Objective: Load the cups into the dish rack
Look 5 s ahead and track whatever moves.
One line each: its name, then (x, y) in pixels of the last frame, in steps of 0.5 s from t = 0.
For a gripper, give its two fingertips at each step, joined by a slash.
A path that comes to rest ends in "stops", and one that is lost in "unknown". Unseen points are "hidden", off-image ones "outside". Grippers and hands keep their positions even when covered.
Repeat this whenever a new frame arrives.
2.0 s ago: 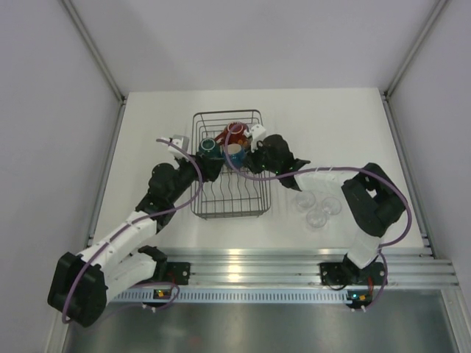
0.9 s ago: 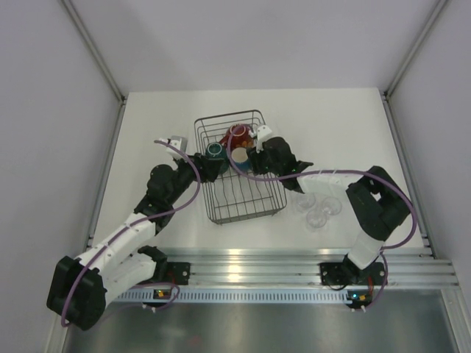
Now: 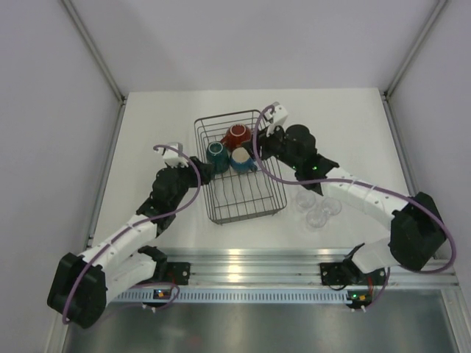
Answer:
wire dish rack: (240, 166) (240, 166) (239, 164) (239, 157) (241, 148) (240, 142) stops
red mug: (238, 137) (238, 137) (240, 135) (247, 129) (249, 122) (249, 116) stops
dark green mug: (217, 157) (217, 157) (218, 153) (222, 145) (225, 136) (225, 130) stops
blue mug: (243, 160) (243, 160) (243, 158) (246, 152) (248, 143) (248, 138) stops
clear glass cup: (305, 201) (305, 201) (305, 201) (305, 201) (305, 201) (305, 201) (305, 201) (305, 201) (305, 201) (304, 200) (300, 179)
robot's left gripper: (197, 166)/(211, 164) (196, 172)/(209, 170) (203, 172)/(205, 171) (206, 159)/(206, 159) (208, 149)/(208, 149) (208, 142)/(208, 142) (194, 137)/(210, 133) (182, 121)/(205, 119) (185, 146)/(207, 145) (186, 150)/(207, 148) (191, 153)/(211, 149)
robot's right gripper: (242, 143)/(254, 136) (257, 143)/(270, 136) (263, 145)/(277, 138) (278, 147)/(292, 142) (288, 151)/(303, 147) (295, 157)/(309, 153) (302, 170)/(317, 166) (305, 189)/(320, 187) (306, 195)/(320, 195) (310, 196)/(314, 196) (309, 177)/(311, 176)

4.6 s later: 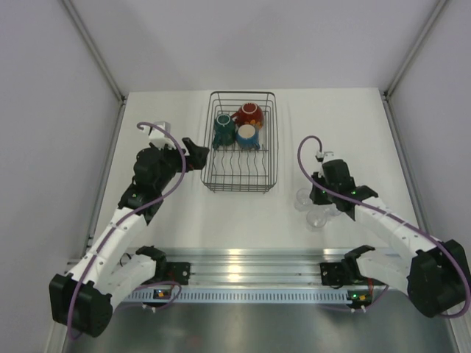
clear glass cup: (304, 199) (299, 170) (291, 145) (262, 148) (257, 147) (253, 145) (238, 137) (225, 132) hidden hidden hidden
robot's left gripper: (186, 150)/(207, 149) (196, 152)/(214, 145) (224, 141)/(228, 123) (252, 149)/(252, 127) (262, 146)/(262, 131) (258, 144)/(258, 130) (232, 124)/(236, 115) (217, 139)/(231, 137) (210, 155)/(225, 153) (212, 160)/(226, 159) (213, 162)/(227, 161)
robot's right gripper: (311, 196)/(313, 195) (309, 165)/(310, 165) (299, 139)/(301, 138) (273, 142)/(274, 141) (268, 140)/(269, 139) (266, 141)/(269, 139) (265, 144)/(275, 138) (271, 148)/(281, 143) (272, 151)/(283, 146) (274, 152)/(285, 147) (275, 153)/(286, 147)

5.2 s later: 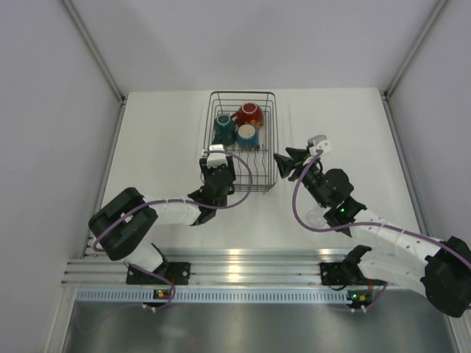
clear glass cup: (316, 218) (316, 218) (316, 218) (316, 218) (316, 218) (316, 218) (316, 218) hidden hidden (283, 163) (272, 154)
robot's left gripper: (214, 162)/(228, 161) (211, 162)/(229, 160) (210, 162)/(230, 160) (208, 148)/(229, 146) (236, 142)/(257, 148) (245, 157)/(264, 164) (241, 159)/(261, 165) (237, 159)/(257, 166) (229, 158)/(249, 163) (225, 151)/(247, 150) (241, 143)/(248, 129)
robot's right gripper: (275, 152)/(287, 147) (276, 152)/(287, 147) (275, 153)/(287, 147) (281, 157)/(294, 152) (290, 174)/(303, 170) (297, 203)/(309, 201) (296, 217)/(308, 216) (298, 218)/(310, 217) (305, 216)/(306, 216) (282, 171)/(283, 171) (264, 159)/(265, 158)

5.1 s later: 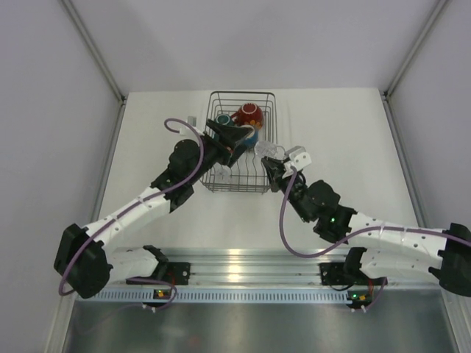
clear glass cup: (269, 152) (265, 147) (265, 148) (266, 149) (259, 142) (237, 140) hidden hidden hidden hidden hidden
robot's left gripper: (246, 145)/(251, 129) (258, 149)/(258, 129) (265, 150)/(264, 133) (266, 149)/(266, 136) (258, 137)/(258, 125) (225, 138)/(236, 133) (227, 161)/(240, 160) (231, 165)/(245, 164) (237, 166)/(250, 166) stops
robot's right gripper: (263, 157)/(265, 156) (258, 153)/(260, 152) (258, 155)/(259, 155) (260, 157)/(261, 156) (257, 160)/(266, 155) (278, 159)/(289, 155) (286, 160)/(297, 156) (287, 161)/(298, 158) stops

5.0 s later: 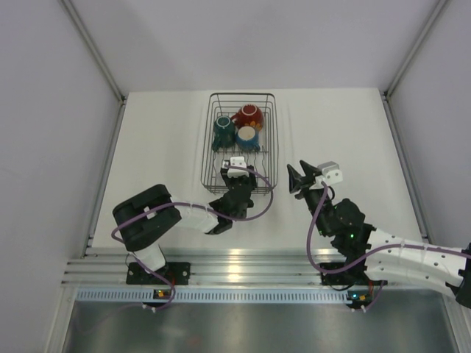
robot's left gripper: (236, 167)/(250, 166) (235, 167)/(249, 167) (233, 167)/(249, 166) (231, 167)/(250, 166) (232, 159)/(252, 159) (255, 145)/(277, 151) (274, 160)/(292, 170) (258, 156)/(276, 163) (253, 159)/(270, 164) (253, 158)/(269, 163) (246, 153)/(262, 158)
robot's right gripper: (289, 163)/(301, 160) (289, 164)/(301, 161) (289, 164)/(301, 161) (289, 164)/(301, 161) (294, 162)/(309, 159) (315, 164)/(330, 164) (314, 190)/(327, 191) (312, 202)/(322, 203) (318, 196)/(329, 197) (318, 201)/(329, 203) (320, 203)/(321, 203)

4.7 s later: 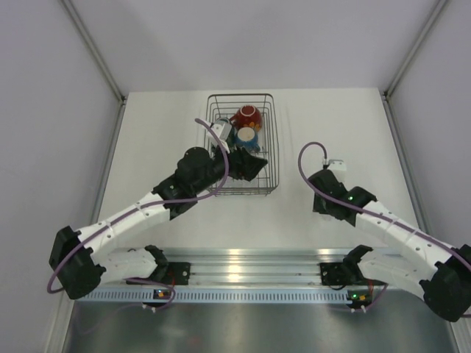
clear glass cup: hidden hidden hidden (294, 135) (284, 135) (284, 138) (282, 138) (271, 138) (266, 154) (269, 173) hidden
robot's left gripper: (250, 155)/(266, 160) (243, 151)/(259, 155) (245, 141)/(256, 132) (266, 137)/(268, 120) (284, 143)/(284, 122) (288, 137)/(287, 123) (289, 137)/(288, 123) (274, 131)/(276, 120) (257, 141)/(267, 138) (265, 158)/(278, 161) (265, 162)/(278, 165)
robot's right gripper: (319, 204)/(328, 204) (319, 199)/(321, 199) (315, 146)/(316, 146) (283, 143)/(284, 143) (278, 141)/(279, 141) (279, 145)/(280, 145) (280, 147)/(282, 146) (282, 149)/(292, 143) (301, 150)/(313, 146) (311, 153)/(324, 149) (314, 155)/(326, 152)

